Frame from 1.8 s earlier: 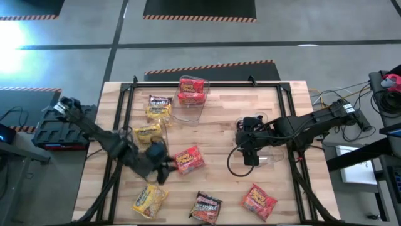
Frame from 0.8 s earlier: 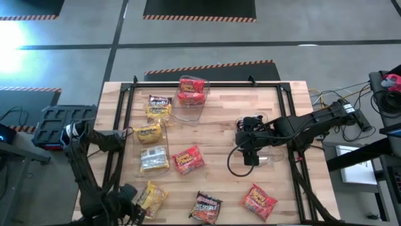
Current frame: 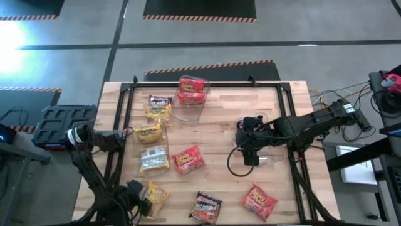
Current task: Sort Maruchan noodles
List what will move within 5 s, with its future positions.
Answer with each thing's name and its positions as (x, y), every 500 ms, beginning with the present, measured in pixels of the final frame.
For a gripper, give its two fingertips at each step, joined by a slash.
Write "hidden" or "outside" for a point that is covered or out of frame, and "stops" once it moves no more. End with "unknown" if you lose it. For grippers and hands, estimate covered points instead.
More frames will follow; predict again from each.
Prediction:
yellow noodle packet: (153, 200) (160, 199) (165, 198) (167, 198) (166, 198) (173, 195) (180, 193) (182, 193) (184, 193) (186, 193) (187, 193)
robot's left gripper: (138, 197)/(149, 203) (153, 196)/(163, 202) (155, 195)/(164, 200) (152, 203)/(161, 207) (156, 203)/(164, 207) (163, 197)/(171, 201) (171, 191)/(179, 196) (174, 192)/(181, 197) (177, 189)/(185, 195) (179, 188)/(186, 194) (172, 191)/(181, 198)
robot's right gripper: (238, 149)/(238, 138) (238, 149)/(238, 138) (238, 150)/(238, 138) (227, 150)/(226, 138) (213, 148)/(213, 136) (213, 161)/(214, 150) (207, 178)/(208, 169) (198, 190)/(198, 180) (197, 197)/(196, 188) stops

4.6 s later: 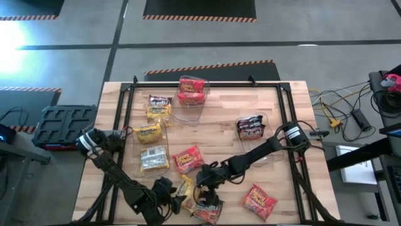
yellow noodle packet: (186, 193) (187, 192) (188, 192) (189, 193) (188, 192) (185, 189) (184, 187) (183, 185) (182, 183) (182, 180) (184, 178)
red noodle packet: (189, 159) (189, 159) (189, 159) (189, 159) (189, 159) (190, 157) (191, 156) (193, 154) stops
black and orange noodle packet: (207, 208) (208, 208) (209, 207) (208, 207) (207, 206) (206, 205) (206, 204) (206, 204) (206, 204) (207, 198) (206, 194)
robot's left gripper: (179, 190)/(187, 196) (171, 193)/(179, 199) (174, 194)/(181, 196) (178, 199)/(185, 199) (176, 204)/(185, 203) (179, 194)/(188, 193) (179, 194)/(186, 193) (180, 194)/(185, 193) (181, 193)/(185, 194) (181, 192)/(184, 193) (182, 190)/(185, 191)
robot's right gripper: (199, 196)/(199, 187) (200, 196)/(199, 187) (199, 196)/(198, 187) (199, 195)/(197, 186) (197, 193)/(196, 184) (194, 188)/(193, 179) (194, 189)/(193, 180) (196, 190)/(195, 181) (199, 188)/(198, 179) (199, 179)/(199, 170) (196, 180)/(196, 171)

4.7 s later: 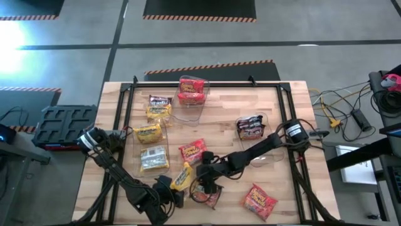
yellow noodle packet: (182, 179) (185, 177) (189, 175) (189, 175) (187, 177) (189, 175) (184, 165) (171, 150) (155, 137) (147, 134) (148, 135)
robot's left gripper: (182, 191)/(184, 192) (183, 188)/(186, 189) (185, 185)/(190, 189) (186, 182)/(191, 186) (185, 185)/(190, 188) (186, 186)/(189, 188) (180, 171)/(184, 174) (165, 155)/(170, 158) (147, 142)/(151, 146) (143, 139)/(145, 143) (142, 141)/(144, 145)
robot's right gripper: (198, 180)/(197, 170) (195, 181)/(195, 171) (195, 181)/(194, 171) (195, 182)/(194, 172) (195, 183)/(194, 173) (201, 181)/(200, 171) (211, 176)/(210, 166) stops

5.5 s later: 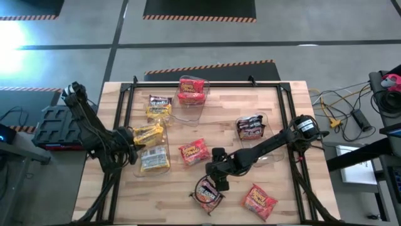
yellow noodle packet: (148, 136) (150, 136) (152, 147) (152, 149) (152, 149) (152, 146) (152, 141) (152, 137) stops
robot's left gripper: (143, 142)/(145, 145) (144, 142)/(147, 146) (143, 138)/(147, 144) (146, 151)/(149, 158) (147, 160)/(150, 166) (147, 158)/(152, 164) (148, 146)/(153, 152) (145, 135)/(151, 140) (144, 133)/(151, 138) (144, 134)/(151, 139) (149, 134)/(155, 139)

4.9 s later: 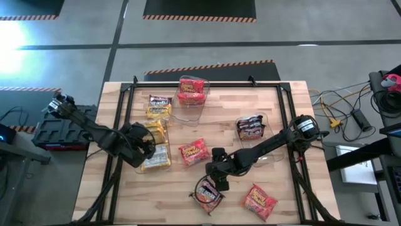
robot's left gripper: (149, 134)/(155, 139) (160, 132)/(166, 137) (161, 132)/(167, 138) (173, 146)/(176, 154) (189, 159)/(193, 167) (193, 167)/(195, 177) (189, 161)/(191, 171) (191, 155)/(193, 164) (189, 150)/(191, 158) (190, 139)/(191, 147) (190, 142)/(192, 148)
robot's right gripper: (211, 176)/(211, 166) (211, 176)/(211, 166) (211, 176)/(211, 166) (211, 176)/(211, 166) (211, 176)/(211, 166) (211, 176)/(211, 166) (207, 177)/(206, 167) (203, 186)/(204, 176) (201, 170)/(202, 161) (202, 157)/(204, 150) (204, 155)/(206, 150)

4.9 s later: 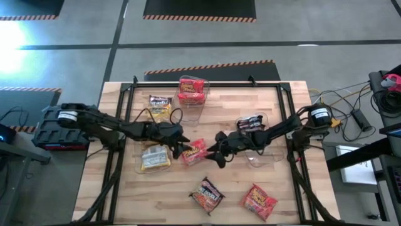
red noodle packet: (192, 87) (192, 87) (192, 86) (198, 87) stops
robot's left gripper: (190, 141)/(192, 147) (186, 134)/(189, 140) (183, 138)/(186, 143) (182, 131)/(185, 137) (182, 135)/(185, 141) (184, 143)/(186, 149) (186, 149)/(188, 154) (187, 151)/(188, 156) (186, 153)/(188, 157) (188, 154)/(190, 158) (190, 153)/(192, 157)
robot's right gripper: (205, 156)/(206, 150) (206, 153)/(210, 149) (206, 163)/(209, 158) (201, 170)/(204, 165) (201, 170)/(204, 164) (201, 168)/(204, 163) (202, 167)/(205, 162) (202, 165)/(205, 159) stops

